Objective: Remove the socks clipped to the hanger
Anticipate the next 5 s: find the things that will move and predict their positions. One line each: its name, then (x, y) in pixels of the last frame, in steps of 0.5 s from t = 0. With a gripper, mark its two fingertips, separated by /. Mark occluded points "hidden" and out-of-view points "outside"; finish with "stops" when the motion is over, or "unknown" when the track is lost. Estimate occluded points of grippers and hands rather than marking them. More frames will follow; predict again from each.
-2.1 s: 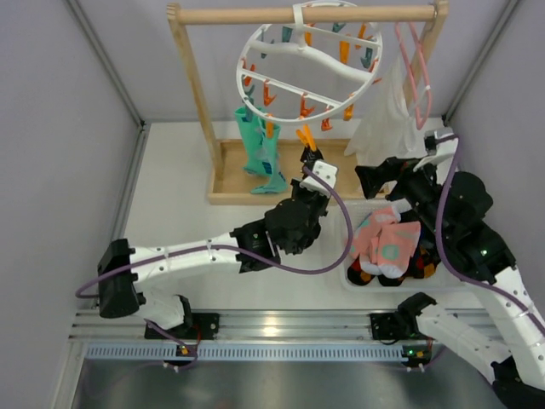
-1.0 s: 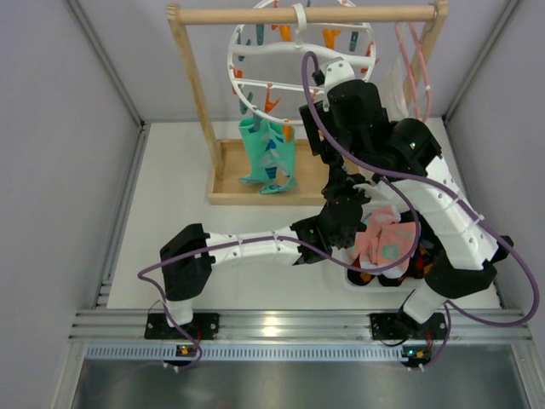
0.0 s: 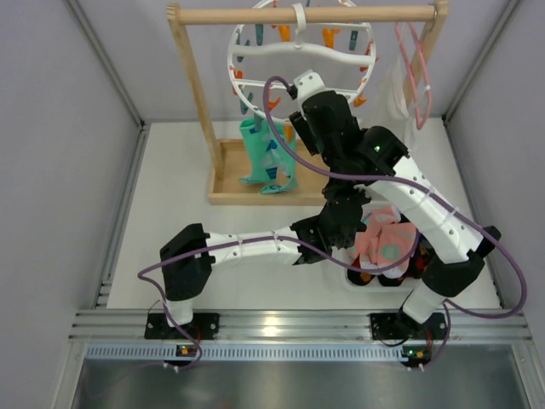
black patterned sock: (336, 176) (334, 177) (322, 185) (307, 215) (311, 223) (348, 231) (370, 246) (373, 257) (369, 257) (366, 253) (365, 251)
robot's left gripper: (340, 169)/(340, 169) (343, 170)/(343, 170) (330, 182)/(330, 182) (316, 197)/(316, 197) (327, 196)/(327, 196) (375, 186)/(375, 186) (384, 203)/(384, 203) (382, 230)/(382, 230) (359, 234)/(365, 237) (351, 209)/(381, 223) (279, 193)/(312, 200)
robot's right gripper: (314, 133)/(332, 122) (318, 128)/(323, 125) (300, 137)/(322, 123) (309, 139)/(346, 118) (345, 144)/(386, 127) (400, 143)/(447, 137) (401, 152)/(448, 147) (404, 157)/(451, 153) (398, 159)/(443, 154) (394, 160)/(439, 155) (376, 173)/(416, 164)

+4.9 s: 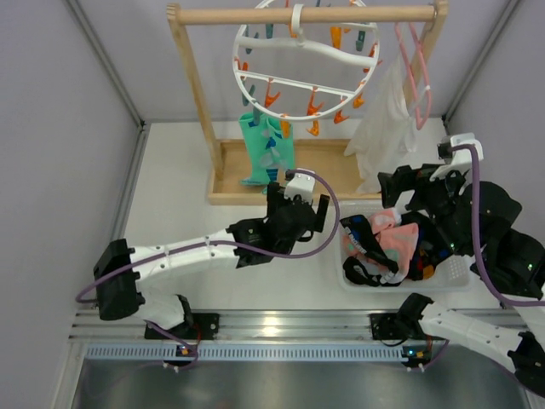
teal patterned sock: (281, 159) (279, 159) (276, 159) (269, 162) (285, 171) (294, 174) (295, 174) (296, 174) (297, 174) (295, 175) (290, 175)
robot's left gripper: (286, 197)/(319, 205) (271, 177)/(297, 181) (285, 179)/(285, 179) (281, 187)/(281, 187) (301, 189)/(301, 189) (308, 185)/(308, 185) (309, 185)/(309, 185) (311, 186)/(311, 186) (312, 186)/(312, 186) (309, 189)/(309, 189) (305, 191)/(305, 191)
robot's right gripper: (380, 172)/(422, 163) (349, 191)/(383, 177) (322, 173)/(354, 156) (281, 158)/(307, 142) (276, 130)/(308, 119) (276, 141)/(306, 129) (279, 131)/(301, 124) (280, 131)/(300, 125) (286, 126)/(299, 123) (288, 124)/(295, 123) (276, 126)/(283, 124)

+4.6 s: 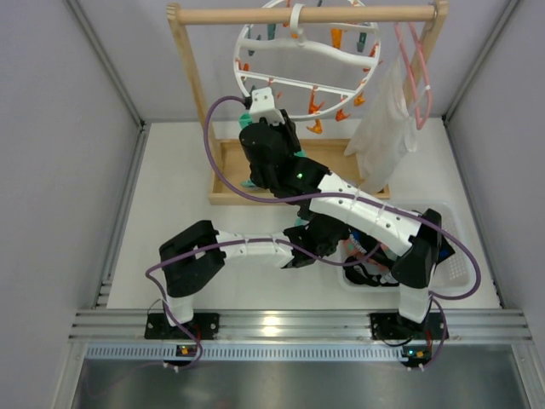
teal patterned sock: (295, 176) (288, 175) (285, 175) (288, 174) (293, 173) (307, 172) (313, 172) (314, 172) (314, 173) (306, 187) (292, 213)
robot's left gripper: (308, 191)/(308, 191) (304, 192)/(304, 192) (298, 197)/(298, 197) (302, 191)/(302, 191) (313, 184)/(313, 184) (328, 188)/(328, 188) (331, 185)/(331, 185) (333, 185)/(333, 185) (333, 186)/(333, 186) (331, 188)/(331, 188) (303, 206)/(303, 206)
robot's right gripper: (285, 125)/(292, 123) (276, 127)/(282, 125) (276, 128)/(281, 126) (276, 137)/(287, 130) (274, 137)/(301, 125) (268, 144)/(294, 134) (281, 135)/(301, 126) (288, 131)/(303, 125) (288, 128)/(301, 123) (291, 126)/(298, 123) (285, 127)/(292, 125)

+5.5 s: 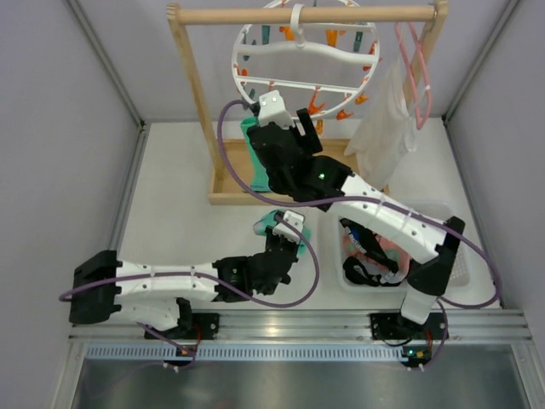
teal patterned sock: (283, 232) (322, 252) (362, 247) (402, 242) (410, 238) (404, 239) (403, 235) stops
teal patterned sock: (261, 156) (264, 157) (264, 157) (264, 157) (264, 157) (264, 157) (264, 157) (264, 157) (264, 157) (268, 157) (283, 175)
robot's left gripper: (295, 226)/(295, 226) (326, 241)/(326, 241) (399, 233)/(399, 233) (413, 235)/(413, 235) (402, 251)/(402, 251) (394, 233)/(409, 243) (356, 211)/(385, 228) (271, 189)/(301, 198) (252, 175)/(276, 185) (269, 169)/(269, 169) (298, 185)/(298, 185)
robot's right gripper: (277, 138)/(308, 127) (313, 169)/(350, 148) (390, 162)/(430, 148) (389, 167)/(430, 156) (390, 175)/(429, 165) (387, 174)/(427, 164) (385, 170)/(425, 160) (364, 169)/(404, 157) (338, 179)/(375, 162) (330, 186)/(363, 165) (332, 172)/(368, 154)

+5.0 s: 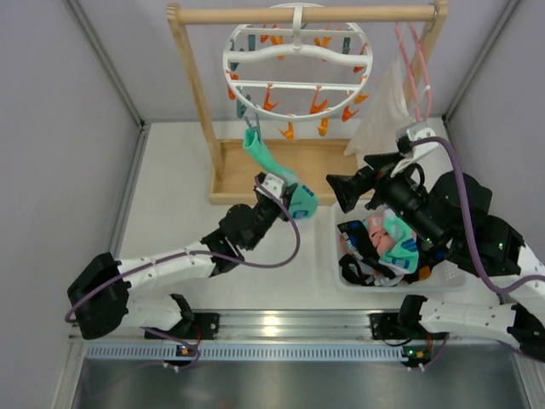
teal patterned sock: (281, 175) (321, 182) (324, 187) (320, 189) (317, 195) (314, 196) (307, 198) (288, 228) (318, 268) (351, 273) (378, 260)
robot's left gripper: (295, 183)/(295, 183) (335, 194)/(335, 194) (334, 197)/(334, 197) (327, 200)/(327, 200) (321, 202)/(321, 202) (317, 202)/(317, 202) (308, 205)/(308, 205) (299, 234)/(299, 234) (336, 263)/(336, 263) (387, 277)/(387, 277) (403, 237)/(403, 237)
robot's right gripper: (330, 174)/(366, 156) (346, 131)/(387, 120) (305, 142)/(335, 127) (299, 148)/(324, 132) (287, 147)/(306, 135) (290, 141)/(301, 135) (289, 136)/(295, 133) (280, 155)/(310, 137) (367, 192)/(401, 174) (394, 192)/(432, 182) (417, 189)/(456, 184)

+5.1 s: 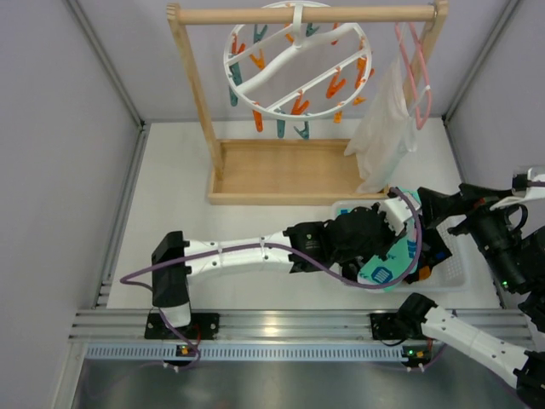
teal patterned sock: (381, 257) (390, 264) (391, 249) (390, 253) (387, 246) (393, 243) stops
robot's left gripper: (405, 234)/(405, 234) (404, 248)/(404, 248) (400, 239)/(400, 239) (401, 237)/(401, 237) (404, 230)/(404, 230) (394, 265)/(394, 265) (394, 265)/(395, 267) (384, 244)/(393, 263) (346, 211)/(369, 232) (243, 195)/(274, 196) (172, 204)/(205, 198)
robot's right gripper: (421, 187)/(460, 183) (410, 193)/(449, 188) (410, 195)/(448, 189) (407, 197)/(444, 190) (411, 198)/(448, 191) (412, 200)/(449, 194) (411, 201)/(448, 194) (411, 201)/(447, 195) (407, 196)/(446, 193) (375, 196)/(412, 193) (414, 205)/(454, 207)

